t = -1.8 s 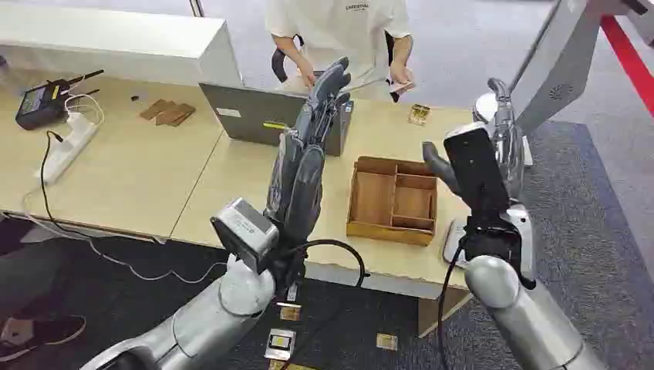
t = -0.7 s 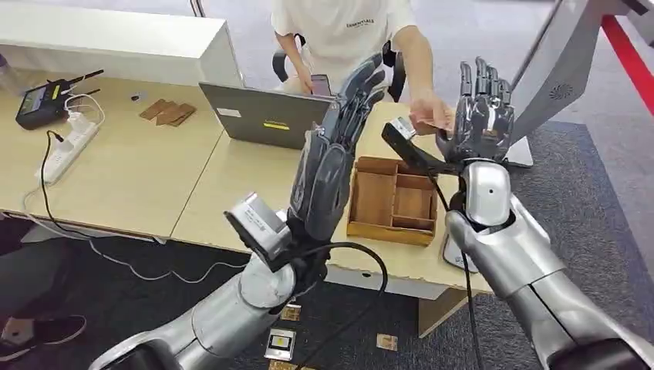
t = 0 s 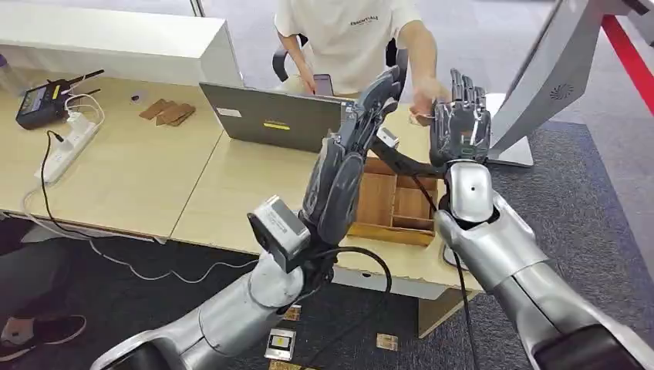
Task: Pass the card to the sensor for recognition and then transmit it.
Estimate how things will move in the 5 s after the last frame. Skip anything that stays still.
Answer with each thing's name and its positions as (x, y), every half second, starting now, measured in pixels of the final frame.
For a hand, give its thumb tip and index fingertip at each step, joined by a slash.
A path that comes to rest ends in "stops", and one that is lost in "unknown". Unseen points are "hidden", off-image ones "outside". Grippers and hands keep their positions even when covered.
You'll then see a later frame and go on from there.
white ID card: (435, 120) hidden (449, 121) (524, 174) (543, 190) (527, 201) (514, 216) (505, 232) (485, 236) (470, 233) (467, 233)
left robot hand: (356, 154)/(398, 67) (361, 157)/(402, 73) (368, 159)/(403, 77) (347, 153)/(369, 77) (339, 154)/(359, 78) (341, 156)/(363, 78) (342, 157)/(365, 79) (343, 157)/(367, 80) (346, 158)/(372, 83) (352, 162)/(377, 86) (354, 163)/(381, 86)
right robot hand: (435, 127)/(439, 102) (435, 125)/(437, 103) (446, 127)/(440, 114) (515, 178)/(509, 167) (532, 192)/(526, 181) (518, 205)/(512, 194) (507, 219)/(502, 210) (497, 234)/(495, 226) (481, 241)/(481, 231) (469, 244)/(470, 234) (466, 246)/(469, 238)
human hand on the left: (312, 81)/(314, 91) (313, 78)/(312, 87) (304, 75)/(300, 84) (300, 75)/(295, 85) stops
human hand on the right: (426, 117)/(440, 116) (418, 74)/(435, 83) (368, 98)/(373, 102) outside outside outside outside outside outside outside outside

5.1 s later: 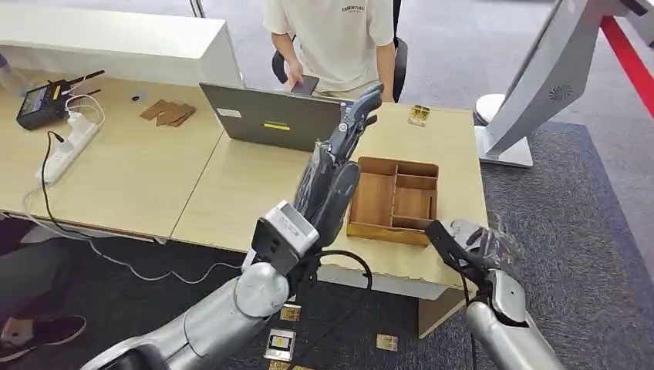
white ID card: (467, 233) (469, 233) (488, 220) (498, 203) (490, 169) (471, 128) (434, 123) (397, 118) (378, 113) hidden hidden
left robot hand: (355, 164)/(382, 86) (357, 166)/(384, 88) (357, 167)/(384, 89) (360, 170)/(386, 91) (369, 175)/(403, 93) (381, 178)/(424, 92) (382, 176)/(419, 94) (384, 173)/(414, 95) (382, 171)/(407, 95) (373, 169)/(398, 92) (370, 169)/(397, 91)
right robot hand: (466, 246)/(469, 238) (469, 246)/(471, 238) (483, 228)/(482, 218) (489, 209)/(485, 197) (481, 178)/(476, 163) (471, 143)/(467, 124) (464, 155)/(470, 120) (458, 168)/(472, 117) (453, 184)/(471, 125) (451, 208)/(468, 146) (429, 223)/(448, 166)
human hand on the right: outside outside outside (395, 100)/(404, 105) (425, 109)/(438, 113) (447, 119)/(463, 119) (420, 114)/(434, 115) (393, 108)/(404, 111) (374, 103)/(384, 108) (368, 98)/(377, 103) (364, 97)/(374, 102)

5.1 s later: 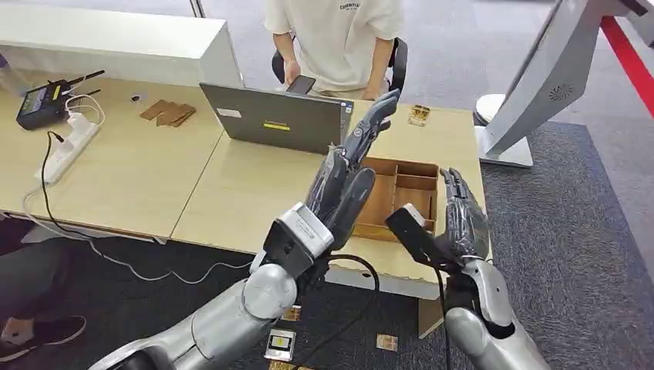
left robot hand: (370, 170)/(398, 91) (371, 172)/(400, 93) (372, 174)/(402, 95) (373, 176)/(403, 98) (371, 177)/(403, 97) (369, 176)/(402, 97) (369, 177)/(402, 97) (369, 176)/(401, 96) (370, 176)/(402, 97) (372, 178)/(405, 99) (375, 180)/(408, 100)
right robot hand: (423, 225)/(442, 170) (414, 232)/(436, 177) (405, 238)/(430, 184) (402, 242)/(424, 185) (405, 241)/(418, 183) (408, 239)/(416, 182) (411, 238)/(417, 184) (415, 242)/(424, 190) (416, 244)/(425, 192) (413, 244)/(423, 194) (412, 237)/(422, 195)

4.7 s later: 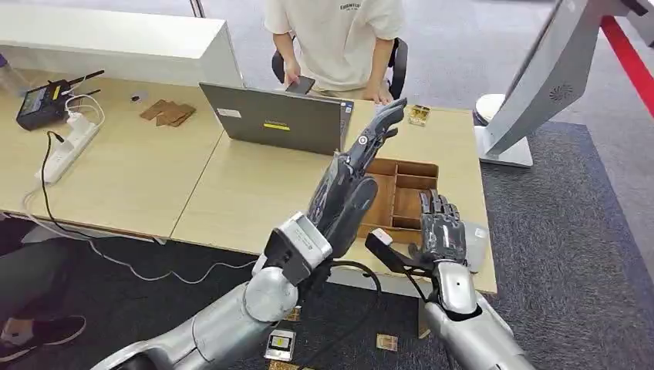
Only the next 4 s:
left robot hand: (373, 179)/(406, 99) (376, 180)/(410, 101) (379, 182)/(414, 103) (384, 185)/(418, 108) (393, 191)/(429, 114) (401, 196)/(437, 118) (407, 201)/(451, 120) (412, 202)/(465, 118) (415, 202)/(469, 117)
right robot hand: (412, 244)/(422, 194) (411, 233)/(422, 195) (411, 221)/(422, 196) (412, 216)/(422, 195) (419, 195)/(424, 179) (427, 171)/(433, 150) (423, 147)/(425, 126) (418, 136)/(422, 108) (421, 133)/(425, 98)
human hand on the right: (367, 98)/(383, 104) (367, 98)/(383, 104) (367, 98)/(383, 104) (367, 98)/(383, 104) (368, 98)/(385, 104) (379, 91)/(390, 102) (403, 105)/(414, 111) (414, 117)/(428, 115) (416, 99)/(429, 100)

